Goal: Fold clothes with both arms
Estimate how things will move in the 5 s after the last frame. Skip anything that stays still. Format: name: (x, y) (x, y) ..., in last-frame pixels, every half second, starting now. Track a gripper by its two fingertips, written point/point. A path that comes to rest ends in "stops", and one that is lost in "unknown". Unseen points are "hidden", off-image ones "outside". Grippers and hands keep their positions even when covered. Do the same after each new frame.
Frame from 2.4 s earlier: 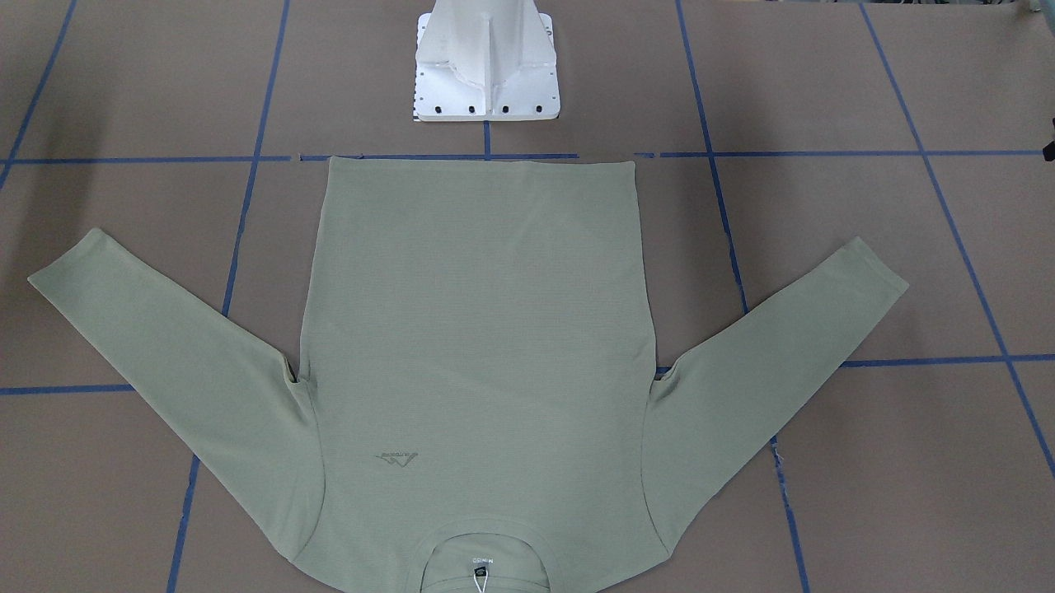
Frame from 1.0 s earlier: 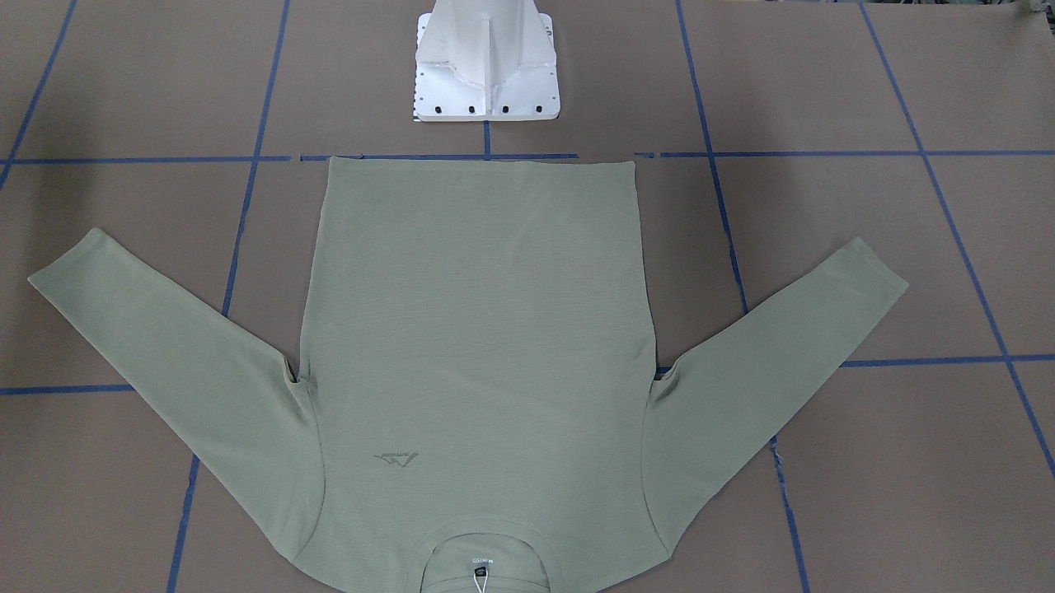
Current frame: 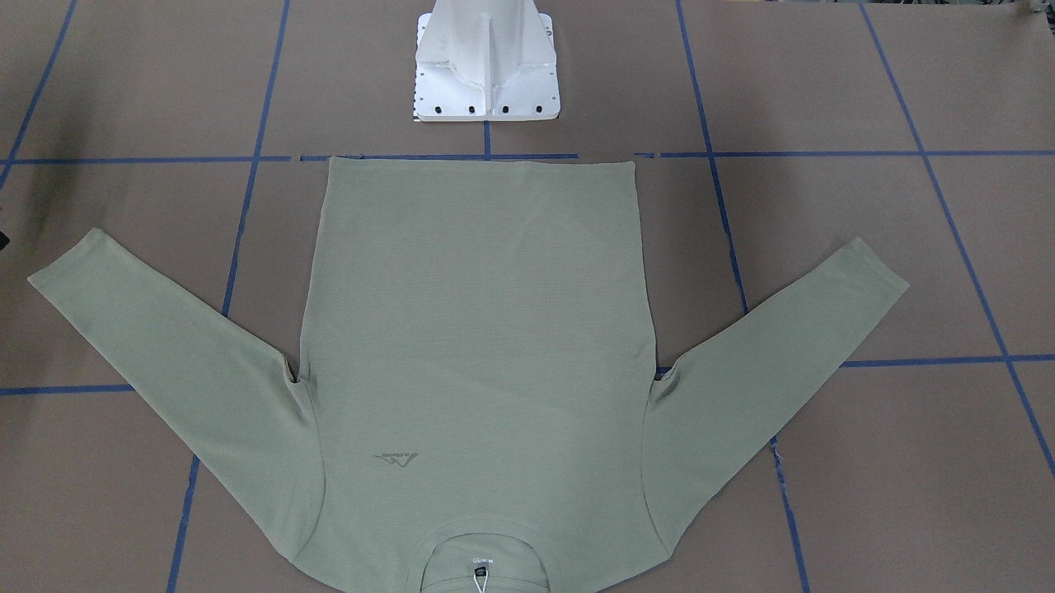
green long-sleeve shirt: (475, 384) (475, 384) (475, 384) (475, 384) (475, 384) (475, 384) (475, 384) (481, 385) (489, 386) (498, 387) (507, 385)
robot's right gripper: (4, 248)/outside (42, 267)/(1, 271) (55, 279)/(19, 283) (60, 284)/(27, 288) (56, 284)/(24, 288) (53, 284)/(26, 287) (43, 285)/(41, 286) (56, 278)/(55, 278) (101, 282)/(99, 282) (227, 305)/(224, 304) (417, 335)/(414, 335)

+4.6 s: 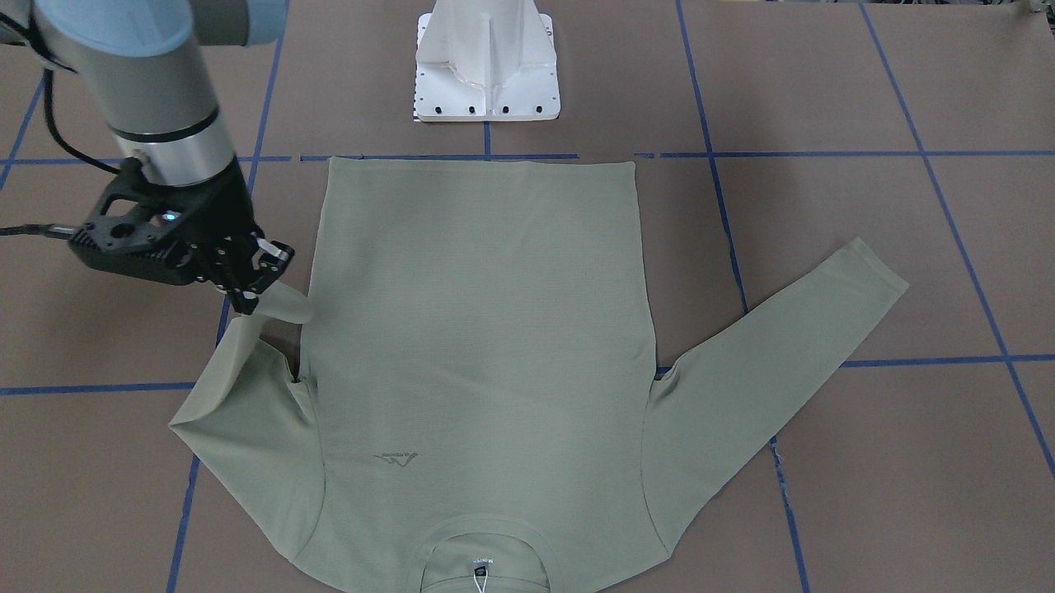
green long-sleeve shirt: (499, 387) (509, 385) (518, 383) stops
robot's left gripper: outside outside outside outside outside outside (1022, 266)/(951, 233) (923, 244)/(866, 219) (900, 243)/(848, 219) (882, 257)/(837, 235) (871, 267)/(834, 249)
robot's right gripper: (254, 309)/(251, 309) (450, 338)/(448, 337) (573, 336)/(571, 336) (618, 342)/(616, 342) (665, 347)/(622, 338) (643, 369)/(562, 350) (408, 379)/(318, 374) (138, 311)/(43, 326) (98, 283)/(3, 300) stops

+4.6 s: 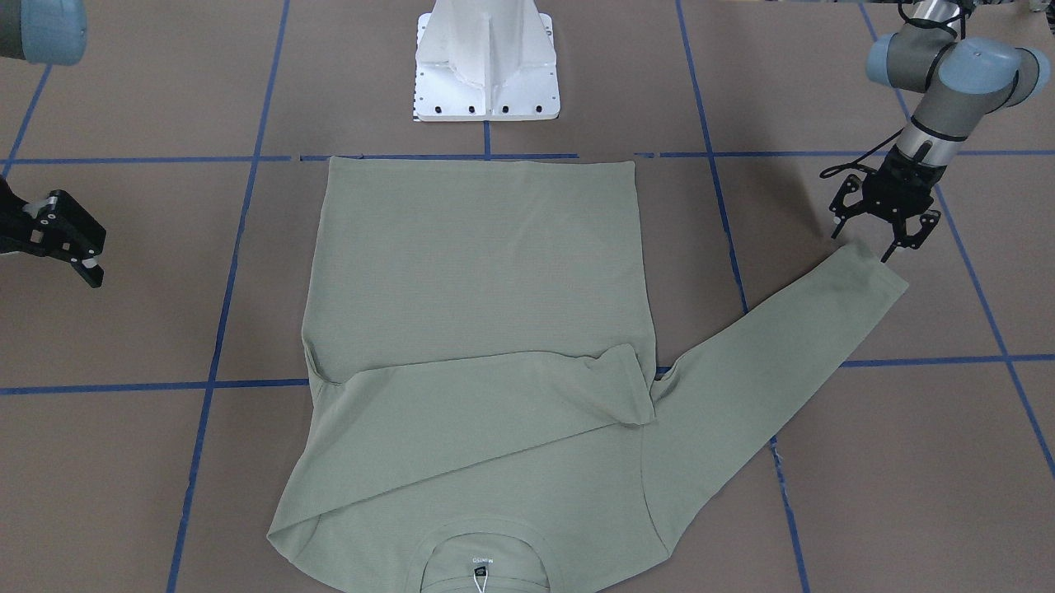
green long-sleeve shirt: (526, 381) (526, 381) (523, 381) (513, 384) (502, 386) (490, 386) (480, 383) stops
robot's left gripper: (879, 261)/(834, 239) (868, 266)/(836, 251) (857, 257)/(851, 254) (852, 268)/(850, 267) (769, 332)/(767, 331) (591, 367)/(588, 367) (408, 346)/(405, 345) (384, 326)/(360, 311) (418, 312)/(358, 277) (574, 319)/(513, 280) (733, 320)/(674, 275)
robot's right gripper: (98, 282)/(2, 299) (97, 283)/(2, 299) (96, 283)/(1, 299) (95, 283)/(0, 299) (93, 284)/outside (92, 285)/outside (91, 285)/outside (89, 285)/outside (118, 284)/(25, 300) (252, 295)/(169, 305) (407, 356)/(331, 357)

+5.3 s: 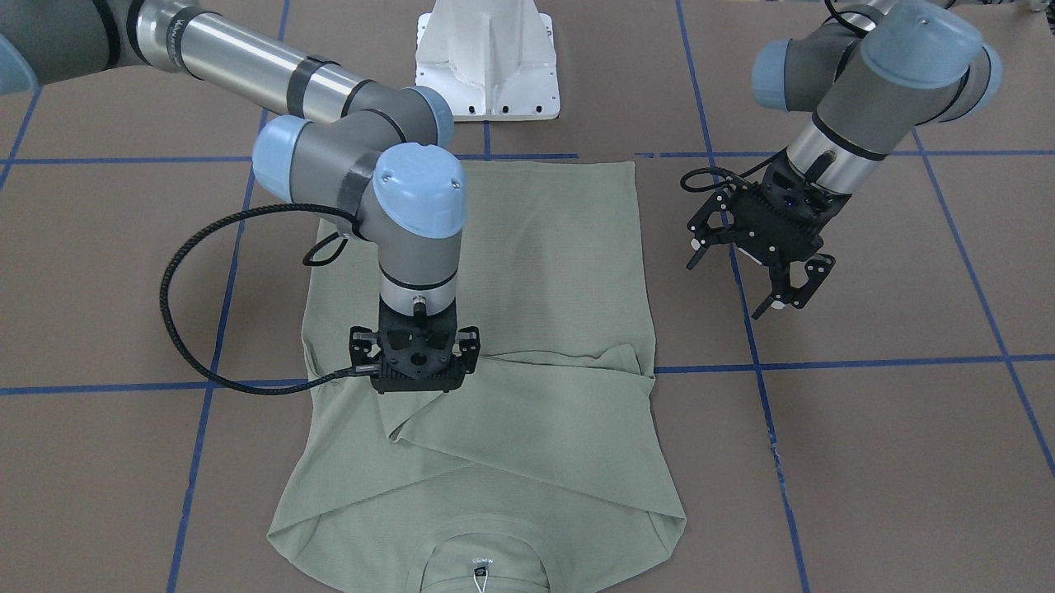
robot's left gripper: (752, 314)/(693, 269) (755, 313)/(696, 269) (756, 313)/(697, 269) (756, 314)/(697, 270) (755, 314)/(696, 270) (752, 311)/(693, 268) (745, 309)/(685, 265) (744, 308)/(684, 265) (740, 302)/(678, 262) (702, 246)/(642, 217) (656, 186)/(606, 171)
robot's right gripper: (444, 386)/(382, 387) (468, 390)/(423, 389) (458, 388)/(426, 389) (448, 391)/(424, 393) (434, 395)/(427, 396) (409, 399)/(409, 399) (338, 403)/(338, 403) (316, 410)/(316, 410) (358, 404)/(320, 411) (354, 291)/(291, 298) (349, 182)/(297, 183)

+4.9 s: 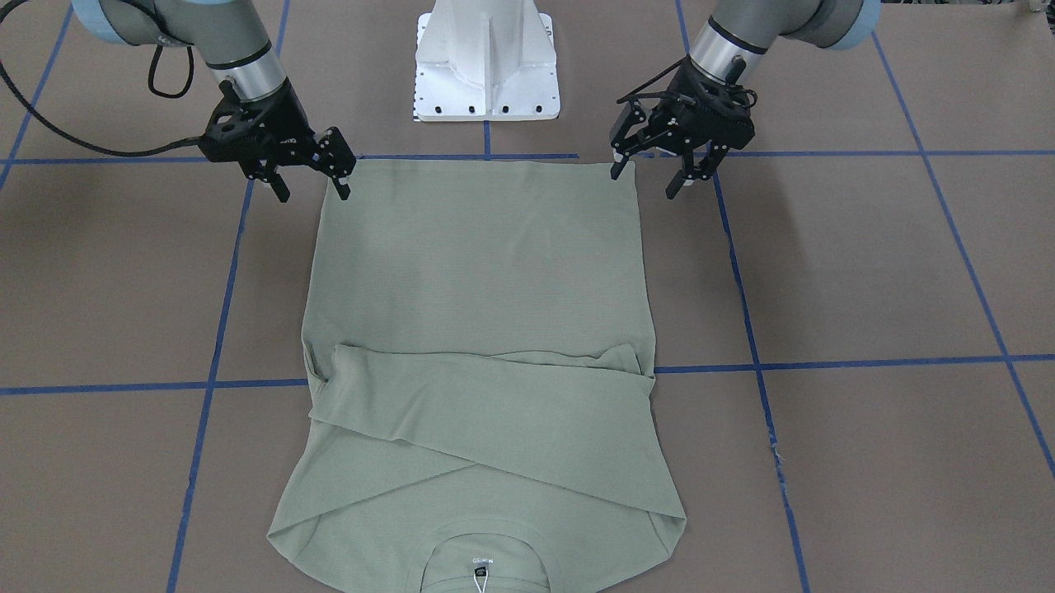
robot's left gripper: (668, 197)/(614, 177) (635, 172)/(605, 168) (636, 175)/(607, 174) (637, 173)/(608, 172) (634, 171)/(607, 170) (627, 172)/(614, 171) (618, 167)/(617, 167) (608, 152)/(607, 152) stops
robot's right gripper: (345, 200)/(289, 203) (355, 154)/(307, 156) (355, 152)/(307, 154) (355, 152)/(307, 154) (356, 151)/(309, 153) (358, 150)/(311, 152) (358, 154)/(311, 155) (341, 167)/(310, 160) (347, 171)/(314, 161) (348, 169)/(317, 159) (346, 168)/(325, 162)

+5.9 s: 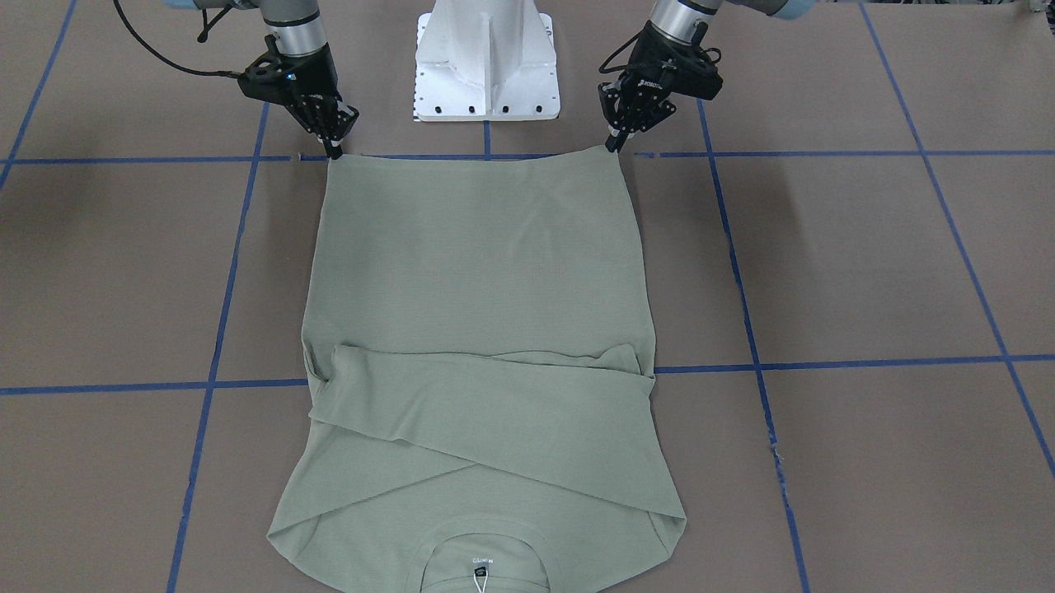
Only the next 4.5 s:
green long-sleeve shirt: (478, 381) (482, 334) (485, 288) (486, 294) (485, 321) (485, 338) stops
robot's left gripper: (612, 145)/(610, 145) (637, 25)/(635, 24) (634, 42)/(632, 41) (668, 200)/(666, 200) (672, 323)/(671, 323) (669, 408)/(667, 408) (679, 416)/(660, 413) (711, 360)/(652, 342) (700, 278)/(649, 260) (666, 250)/(630, 240)
robot's right gripper: (335, 150)/(334, 149) (306, 51)/(305, 50) (288, 44)/(287, 44) (293, 184)/(292, 183) (282, 320)/(281, 320) (297, 404)/(296, 403) (307, 417)/(302, 415) (339, 399)/(285, 390) (339, 383)/(274, 375) (341, 382)/(276, 374)

